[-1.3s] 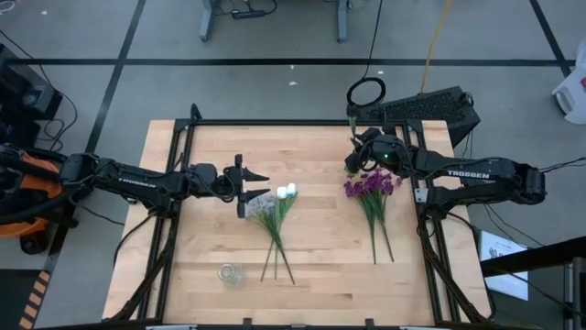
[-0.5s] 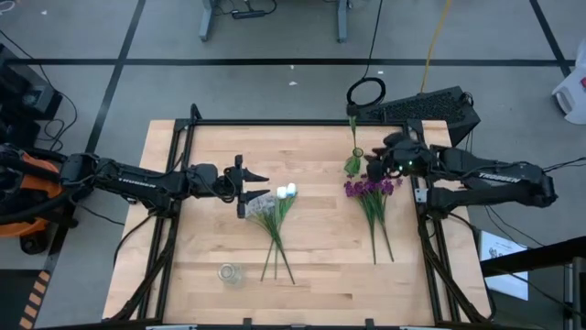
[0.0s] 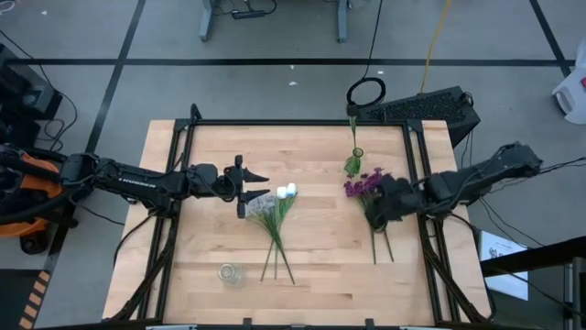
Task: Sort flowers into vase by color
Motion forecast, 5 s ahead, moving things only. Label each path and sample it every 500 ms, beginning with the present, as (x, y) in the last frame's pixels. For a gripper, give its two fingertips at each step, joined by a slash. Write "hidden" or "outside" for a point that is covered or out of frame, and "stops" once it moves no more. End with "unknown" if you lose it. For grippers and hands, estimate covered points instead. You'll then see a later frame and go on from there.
purple flower bunch with spreading branches: (381, 202) (381, 202) (381, 202) (381, 202) (379, 200) (377, 198) (365, 199) (350, 188) (318, 174) (288, 171) (285, 171)
robot's left gripper: (269, 180)/(270, 190) (269, 180)/(270, 191) (269, 181)/(270, 191) (268, 181)/(269, 191) (268, 181)/(269, 192) (268, 182)/(269, 192) (268, 182)/(269, 192) (268, 181)/(269, 191) (270, 179)/(271, 189) (273, 191)/(272, 201) (278, 188)/(276, 206)
robot's right gripper: (366, 207)/(372, 201) (375, 215)/(384, 210) (377, 213)/(385, 208) (382, 209)/(391, 204) (378, 208)/(386, 203) (378, 204)/(378, 204) (368, 203)/(368, 203) (355, 193)/(355, 193) (324, 185)/(324, 185) (292, 184)/(292, 184) (286, 181)/(286, 181)

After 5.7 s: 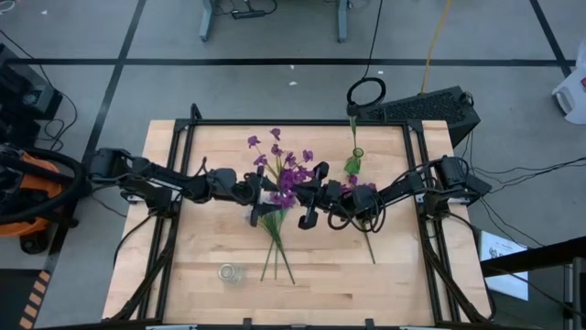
purple flower bunch with spreading branches: (282, 171) (282, 171) (284, 169) (287, 169) (291, 169) (295, 169) (297, 176) (300, 182) stops
robot's left gripper: (287, 192)/(285, 207) (286, 197)/(285, 203) (285, 201)/(285, 201) (284, 199)/(284, 200) (279, 200)/(279, 200) (279, 200)/(279, 201) (279, 205)/(279, 205) (277, 210)/(276, 210) stops
robot's right gripper: (286, 182)/(286, 182) (286, 182)/(286, 182) (285, 183)/(285, 183) (280, 190)/(283, 182) (282, 197)/(287, 183) (286, 195)/(290, 182) (283, 197)/(285, 184) (278, 200)/(279, 186) (277, 200)/(279, 187) (278, 196)/(278, 190) (278, 194)/(278, 192)

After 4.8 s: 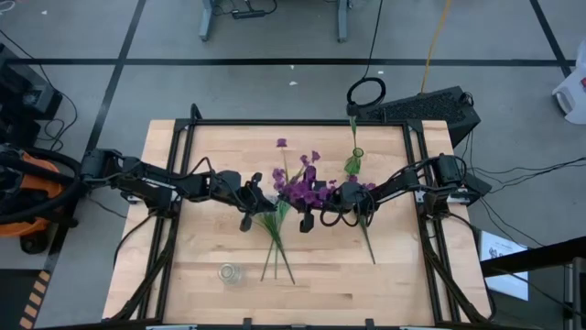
purple flower bunch with spreading branches: (301, 182) (300, 183) (300, 182) (304, 183) (329, 176) (366, 158) (388, 149) (395, 134) (393, 131) (390, 131) (384, 129)
robot's right gripper: (278, 194)/(278, 192) (278, 194)/(278, 193) (278, 194)/(278, 192) (283, 196)/(283, 195) (305, 187)/(305, 186) (342, 164)/(343, 162) (363, 157)/(363, 156) (372, 137)/(373, 136) (373, 134)/(374, 133) (372, 134)/(373, 133) (366, 134)/(366, 133)

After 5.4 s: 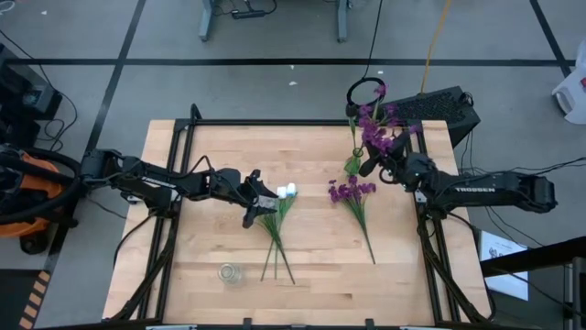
robot's right gripper: (363, 136)/(364, 135) (360, 138)/(361, 138) (358, 140)/(359, 140) (357, 142)/(361, 139) (354, 146)/(364, 140) (359, 154)/(371, 146) (363, 162)/(375, 155) (360, 187)/(369, 178) (358, 215)/(367, 206) (355, 226)/(368, 216) (353, 223)/(366, 213)

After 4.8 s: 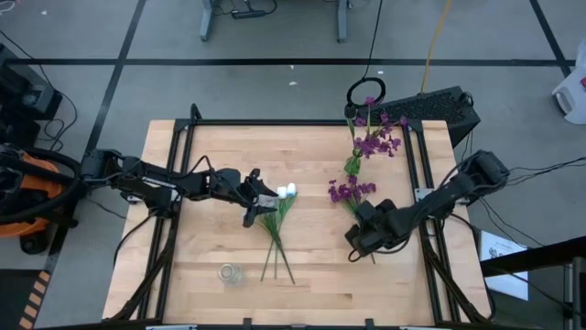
compact purple flower bunch: (354, 205) (354, 205) (354, 205) (353, 204) (345, 205) (340, 208) (331, 210) (321, 203) (312, 185) (305, 170) (286, 174)
robot's left gripper: (278, 196)/(277, 210) (278, 196)/(277, 210) (278, 196)/(277, 210) (278, 196)/(277, 210) (278, 196)/(277, 210) (278, 196)/(277, 210) (279, 192)/(278, 206) (278, 189)/(277, 203) (278, 191)/(278, 205) (282, 198)/(278, 213) (290, 197)/(287, 213)
robot's right gripper: (354, 224)/(367, 214) (353, 221)/(366, 212) (354, 218)/(365, 211) (354, 216)/(361, 213) (351, 215)/(354, 214) (347, 217)/(348, 217) (338, 222)/(338, 222) (328, 216)/(329, 216) (314, 197)/(315, 197) (311, 182)/(312, 181) (294, 188)/(295, 186)

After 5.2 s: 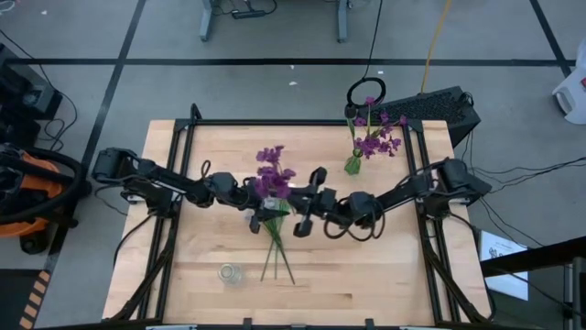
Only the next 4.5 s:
compact purple flower bunch: (274, 179) (269, 179) (268, 179) (278, 185) (285, 188) (289, 187) (293, 187) (293, 186) (294, 187) (306, 177)
robot's right gripper: (281, 189)/(282, 187) (276, 188)/(277, 186) (276, 188)/(277, 186) (274, 195)/(276, 189) (284, 203)/(292, 190) (289, 198)/(298, 186) (283, 195)/(291, 183) (282, 195)/(290, 183) (286, 189)/(286, 188) (294, 181)/(294, 180)

